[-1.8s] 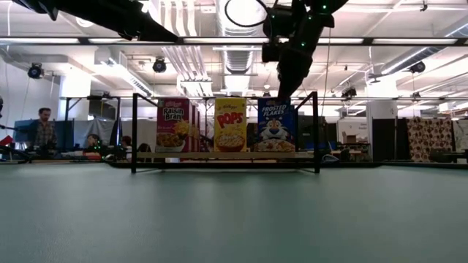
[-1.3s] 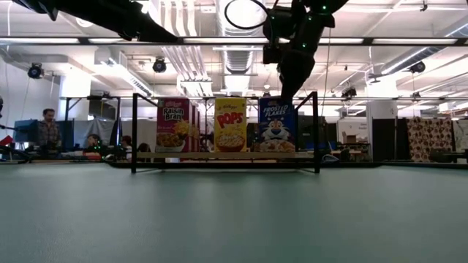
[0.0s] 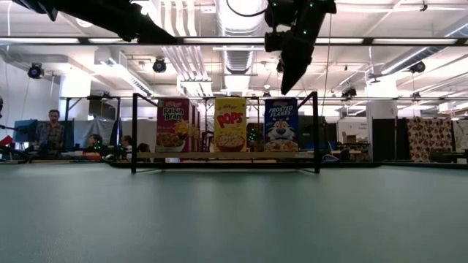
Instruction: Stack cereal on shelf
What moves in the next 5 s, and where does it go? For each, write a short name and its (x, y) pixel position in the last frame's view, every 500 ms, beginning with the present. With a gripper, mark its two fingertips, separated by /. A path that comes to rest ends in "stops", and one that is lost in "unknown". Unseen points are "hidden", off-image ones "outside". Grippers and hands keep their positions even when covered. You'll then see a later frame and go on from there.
robot's right gripper: (283, 93)/(283, 96) (266, 82)/(267, 83) (260, 90)/(261, 90) (272, 102)/(272, 102) (272, 103)/(272, 103) (270, 108)/(270, 108) (266, 107)/(266, 107) (271, 102)/(271, 102) (272, 99)/(272, 99) (272, 110)/(272, 110) (271, 105)/(271, 105)

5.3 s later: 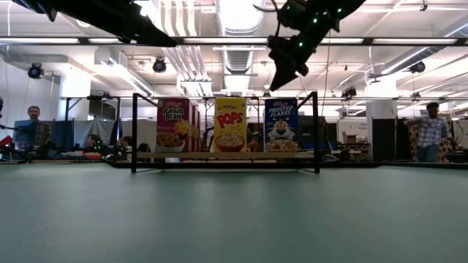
robot's left gripper: (172, 44)/(175, 44) (171, 46)/(170, 42) (162, 40)/(161, 31) (163, 36)/(163, 26) (164, 37)/(163, 28) stops
robot's right gripper: (271, 92)/(271, 92) (277, 70)/(277, 70) (292, 70)/(292, 70) (288, 88)/(288, 88) (287, 95)/(287, 95) (286, 100)/(286, 100) (285, 108)/(286, 108) (285, 106)/(285, 106) (283, 102)/(283, 102) (273, 99)/(273, 99) (271, 111)/(271, 111)

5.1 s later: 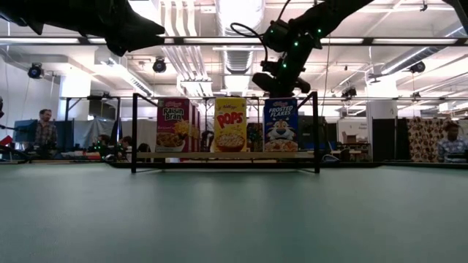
robot's left gripper: (164, 40)/(164, 31) (164, 41)/(164, 31) (164, 32)/(164, 24) (163, 34)/(162, 26) (162, 35)/(162, 27) (162, 36)/(161, 28) (162, 36)/(162, 28) (162, 37)/(161, 29) (172, 32)/(171, 21) (174, 34)/(173, 24) (174, 33)/(174, 26)
robot's right gripper: (271, 111)/(271, 111) (269, 110)/(269, 110) (267, 101)/(267, 101) (263, 107)/(263, 107) (265, 113)/(265, 113) (261, 111)/(261, 111) (260, 109)/(260, 109) (258, 99)/(258, 99) (254, 90)/(254, 90) (281, 99)/(281, 99) (283, 108)/(283, 108)

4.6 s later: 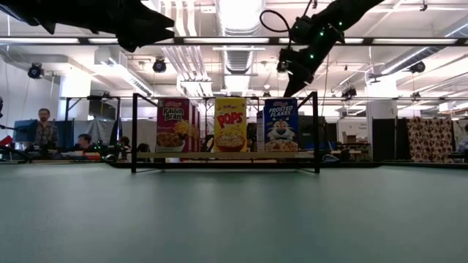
robot's left gripper: (174, 34)/(173, 24) (176, 27)/(177, 20) (205, 20)/(208, 16) (235, 46)/(240, 47) (257, 74)/(264, 74) (269, 92)/(276, 91) (265, 94)/(274, 92) (268, 97)/(276, 95) (269, 110)/(276, 109) (268, 113)/(273, 115) (266, 110)/(270, 112)
robot's right gripper: (283, 100)/(283, 100) (280, 104)/(280, 104) (283, 85)/(283, 85) (296, 75)/(296, 75) (296, 79)/(296, 79) (297, 83)/(297, 83) stops

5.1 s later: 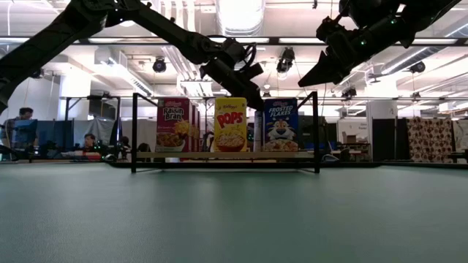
robot's left gripper: (268, 110)/(270, 111) (266, 109)/(269, 111) (263, 109)/(268, 108) (265, 114)/(269, 115) (268, 113)/(270, 113) (271, 111)/(274, 110) (272, 109)/(275, 108) (273, 112)/(276, 112) (274, 114)/(276, 113) (272, 113)/(276, 112) (266, 89)/(269, 85)

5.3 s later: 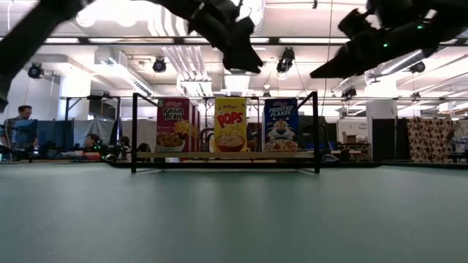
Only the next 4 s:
robot's left gripper: (261, 72)/(263, 66) (217, 16)/(215, 8) (135, 2)/outside (117, 28)/(107, 16) (126, 73)/(120, 65) (127, 80)/(122, 72) stops
robot's right gripper: (308, 77)/(308, 77) (331, 62)/(331, 62) (358, 51)/(358, 51) (369, 49)/(369, 49) (374, 55)/(374, 55) (371, 64)/(371, 64) stops

